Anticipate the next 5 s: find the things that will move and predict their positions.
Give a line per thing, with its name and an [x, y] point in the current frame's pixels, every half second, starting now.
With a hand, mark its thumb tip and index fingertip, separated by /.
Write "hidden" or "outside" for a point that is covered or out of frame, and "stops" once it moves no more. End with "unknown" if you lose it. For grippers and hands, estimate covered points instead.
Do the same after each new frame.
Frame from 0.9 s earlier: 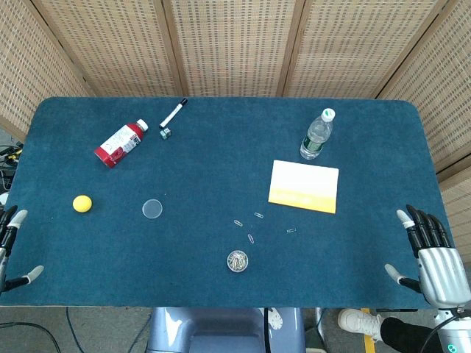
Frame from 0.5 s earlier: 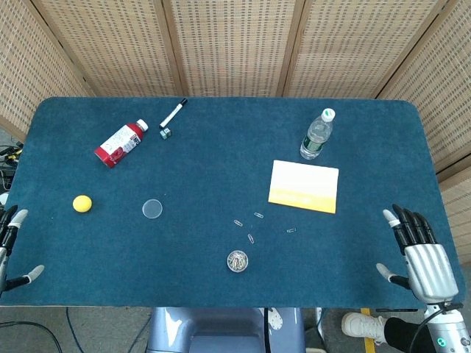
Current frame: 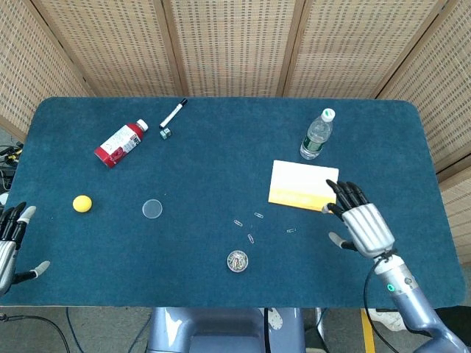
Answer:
right robot hand: [330, 235]/[324, 210] [296, 232]/[290, 218] [292, 235]/[288, 225] [290, 235]/[286, 227] [290, 234]/[287, 228] [290, 233]/[288, 229] [277, 234]/[275, 230] [245, 245]/[242, 241] [223, 259]/[219, 255] [224, 259]/[220, 255] [227, 258]/[221, 252]

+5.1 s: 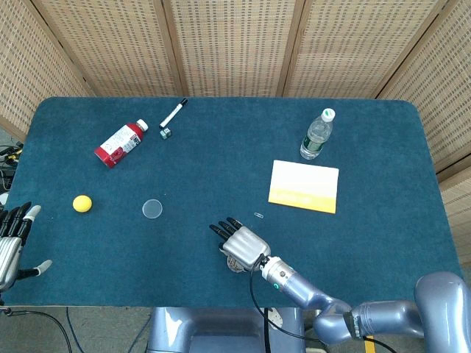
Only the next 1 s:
right robot hand: [227, 257]/[222, 252] [255, 240]/[241, 227] [330, 249]/[325, 209]

